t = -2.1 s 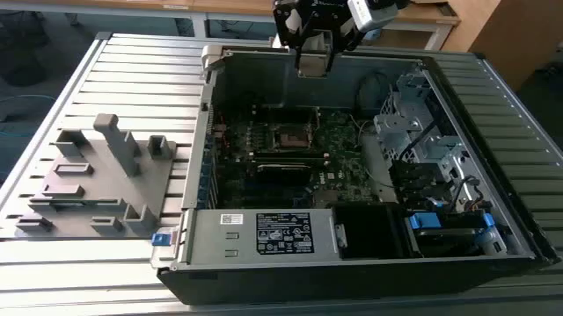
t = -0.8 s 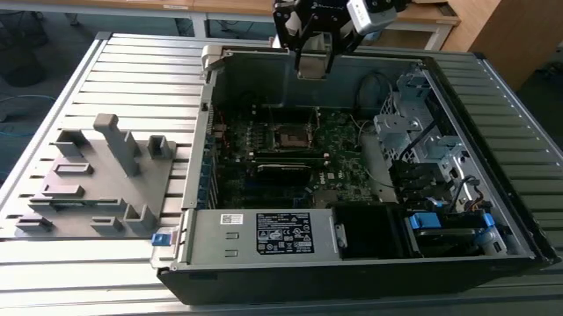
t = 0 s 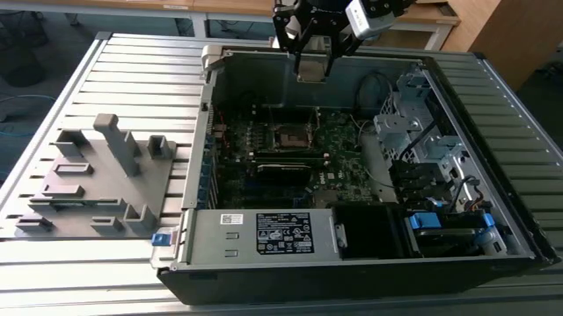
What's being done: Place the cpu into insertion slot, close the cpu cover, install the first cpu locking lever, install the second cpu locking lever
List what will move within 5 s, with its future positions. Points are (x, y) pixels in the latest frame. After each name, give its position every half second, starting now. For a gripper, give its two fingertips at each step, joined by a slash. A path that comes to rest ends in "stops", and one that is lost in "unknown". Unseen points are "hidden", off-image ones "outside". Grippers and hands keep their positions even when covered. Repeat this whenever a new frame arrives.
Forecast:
square silver CPU: (311, 71) (311, 72) (311, 75) (310, 78) (310, 80) (310, 81) (310, 81) (309, 82) stops
gripper: (322, 75)/(297, 74) (322, 75)/(297, 74) (322, 77)/(297, 77) (321, 81)/(296, 80) (321, 84)/(296, 83) (321, 84)/(296, 83) (321, 85)/(296, 84) stops

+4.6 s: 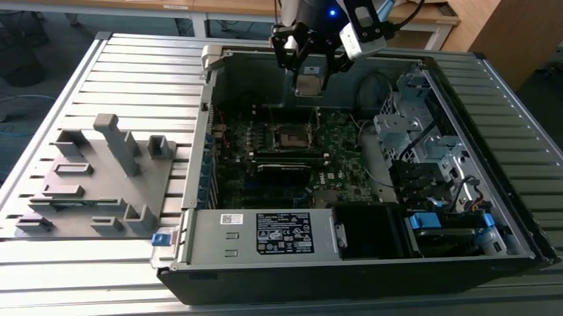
square silver CPU: (309, 85) (308, 87) (307, 89) (306, 91) (306, 93) (305, 97) (305, 100) (304, 103) (304, 104) stops
gripper: (320, 89)/(295, 88) (320, 89)/(295, 88) (320, 90)/(295, 89) (319, 92)/(295, 92) (318, 94)/(294, 94) (317, 98)/(293, 97) (316, 102)/(293, 101) (316, 104)/(293, 103) (316, 105)/(292, 105) stops

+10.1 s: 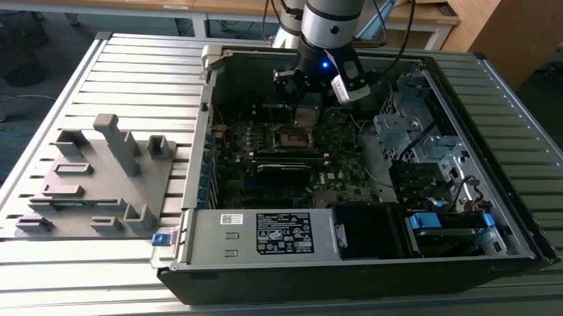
thin metal locking lever: (320, 125) (321, 127) (323, 131) (325, 137) stops

